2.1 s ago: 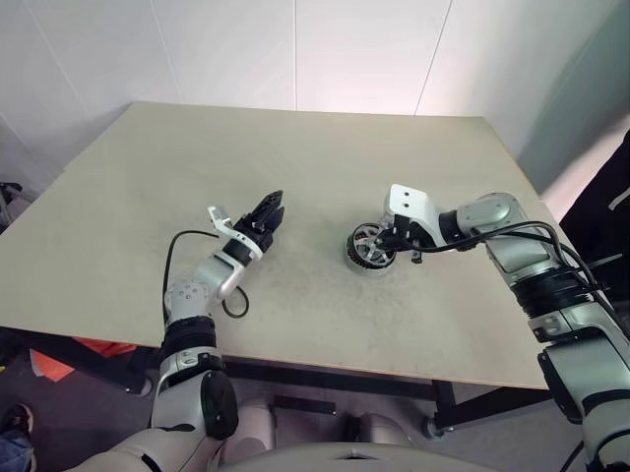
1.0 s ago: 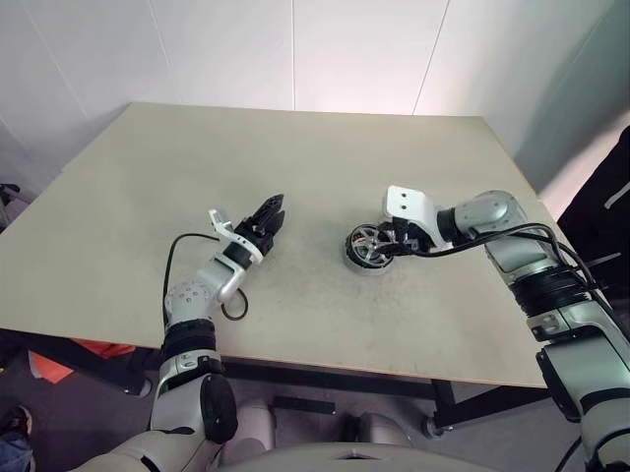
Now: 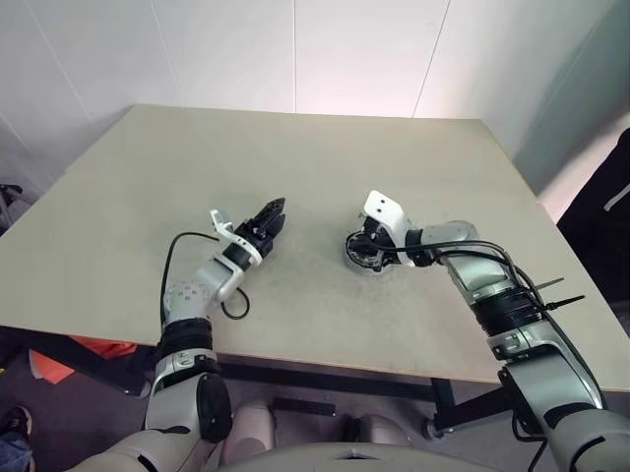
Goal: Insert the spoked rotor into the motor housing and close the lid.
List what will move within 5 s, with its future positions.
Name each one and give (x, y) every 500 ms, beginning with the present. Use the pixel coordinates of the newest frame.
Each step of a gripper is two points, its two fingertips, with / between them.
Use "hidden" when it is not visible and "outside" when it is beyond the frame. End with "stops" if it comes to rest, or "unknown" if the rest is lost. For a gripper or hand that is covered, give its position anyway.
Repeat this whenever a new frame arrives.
spoked rotor: (369, 248) (368, 248) (366, 249) (365, 248) (363, 246) (358, 240) (342, 237) (317, 246) (306, 245) stops
round motor housing: (368, 253) (367, 253) (365, 253) (364, 252) (362, 250) (357, 243) (341, 240) (316, 249) (306, 248) (303, 252) (308, 253)
grey motor lid: (393, 225) (393, 226) (394, 227) (393, 229) (395, 233) (404, 246) (393, 265) (367, 273) (355, 272) stops
left gripper: (285, 198)/(285, 214) (283, 199)/(283, 215) (282, 200)/(282, 215) (277, 200)/(274, 213) (272, 200)/(268, 212) (272, 200)/(268, 212) (271, 202)/(267, 212) (271, 201)/(267, 213) (272, 203)/(268, 214) (273, 203)/(269, 214) (285, 212)/(281, 221)
right gripper: (349, 246)/(354, 235) (358, 243)/(363, 235) (366, 241)/(371, 235) (383, 241)/(386, 236) (388, 243)/(390, 238) (372, 245)/(374, 240) (353, 248)/(355, 243) (334, 260)/(336, 255) (325, 256)/(327, 251) (322, 238)/(323, 233) (373, 276)/(379, 268)

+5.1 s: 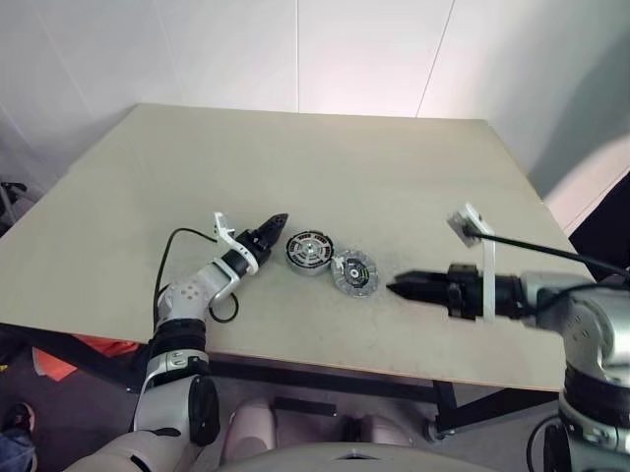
spoked rotor: (309, 249) (310, 252) (303, 253) (293, 251) (301, 250) (305, 250) (307, 250) (305, 251) (297, 248) stops
round motor housing: (309, 253) (310, 256) (303, 257) (293, 255) (301, 254) (305, 254) (307, 254) (305, 255) (297, 252) stops
grey motor lid: (354, 272) (355, 277) (349, 274) (341, 266) (349, 269) (352, 269) (354, 269) (351, 269) (344, 264) (348, 262) (328, 252)
left gripper: (287, 214)/(283, 223) (288, 221)/(283, 229) (281, 224)/(276, 232) (280, 224)/(275, 232) (279, 221)/(275, 230) (280, 218)/(276, 227) (280, 221)/(276, 229) (275, 223)/(271, 231) (273, 223)/(269, 231) (272, 222)/(268, 231) (267, 217)/(264, 225)
right gripper: (386, 286)/(394, 278) (373, 305)/(381, 301) (355, 292)/(363, 296) (332, 269)/(345, 280) (350, 243)/(361, 250) (357, 255)/(365, 258) (348, 291)/(356, 290) (342, 289)/(353, 291) (334, 269)/(348, 287) (337, 242)/(352, 272) (303, 229)/(325, 254)

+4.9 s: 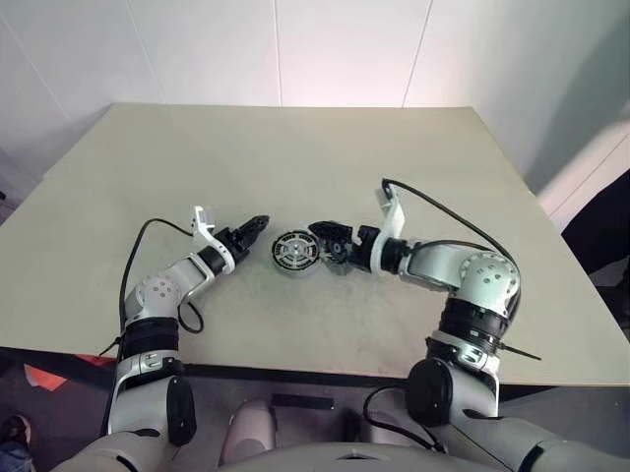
grey motor lid: (336, 250) (295, 259) (295, 259) (295, 258) (293, 252) (296, 238) (298, 246) (299, 240) (300, 242) stops
left gripper: (269, 216)/(266, 224) (261, 219)/(258, 227) (258, 211)/(255, 220) (258, 214)/(255, 222) (256, 214)/(253, 222) (250, 212)/(247, 220) (250, 213)/(247, 221) (252, 214)/(249, 222) stops
right gripper: (308, 227)/(329, 256) (282, 236)/(310, 249) (285, 247)/(305, 213) (276, 263)/(292, 227) (280, 260)/(294, 228) (282, 242)/(298, 219) (283, 252)/(299, 227) (285, 241)/(302, 222) (285, 245)/(301, 224) (286, 248)/(302, 225) (287, 251)/(302, 226)

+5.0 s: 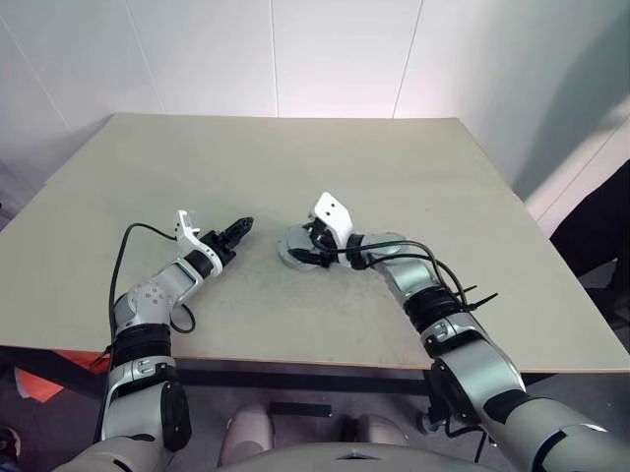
round motor housing: (301, 249) (303, 250) (306, 251) (308, 252) (308, 253) (297, 253) (294, 254) (290, 252) (292, 247) (302, 205) (292, 198)
grey motor lid: (301, 246) (303, 246) (306, 246) (308, 246) (308, 247) (297, 246) (294, 248) (290, 247) (292, 242) (302, 200) (292, 193)
left gripper: (253, 218)/(250, 226) (265, 223)/(262, 231) (280, 230)/(276, 237) (294, 236)/(290, 243) (295, 234)/(291, 241) (283, 232)/(279, 241) (276, 234)/(272, 241) (272, 233)/(268, 241) (262, 226)/(259, 233) (255, 217)/(252, 225) (253, 193)/(257, 215)
right gripper: (287, 251)/(302, 226) (290, 251)/(306, 226) (292, 252)/(310, 227) (294, 253)/(313, 227) (326, 252)/(334, 248) (317, 246)/(334, 256) (296, 240)/(319, 257) (292, 241)/(311, 255) (296, 236)/(312, 251) (308, 194)/(317, 214) (299, 187)/(309, 209)

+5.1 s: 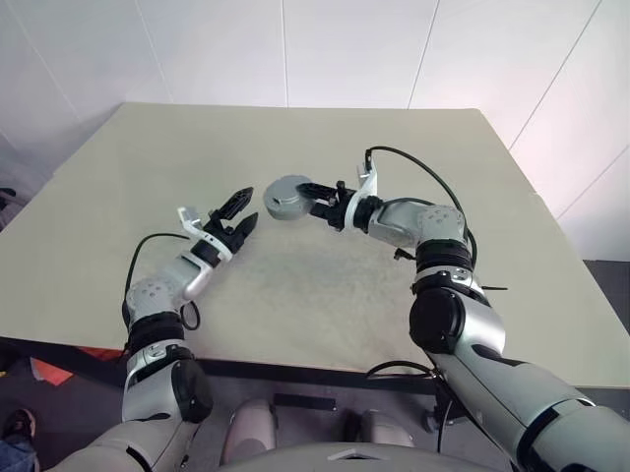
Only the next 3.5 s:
round motor housing: (289, 199) (278, 204) (278, 209) (233, 216) (167, 223) (164, 225) (164, 223) (156, 227)
grey motor lid: (289, 194) (278, 199) (278, 204) (233, 212) (166, 218) (163, 221) (163, 219) (155, 223)
left gripper: (253, 188)/(258, 213) (271, 185)/(272, 214) (281, 188)/(275, 213) (233, 196)/(232, 220) (163, 199)/(167, 226) (173, 184)/(174, 216) (205, 155)/(194, 191) (315, 225)/(289, 208)
right gripper: (296, 188)/(307, 209) (284, 193)/(296, 214) (287, 190)/(302, 212) (301, 182)/(318, 205) (311, 189)/(330, 208) (311, 193)/(334, 205) (330, 180)/(358, 181) (369, 218)/(392, 195)

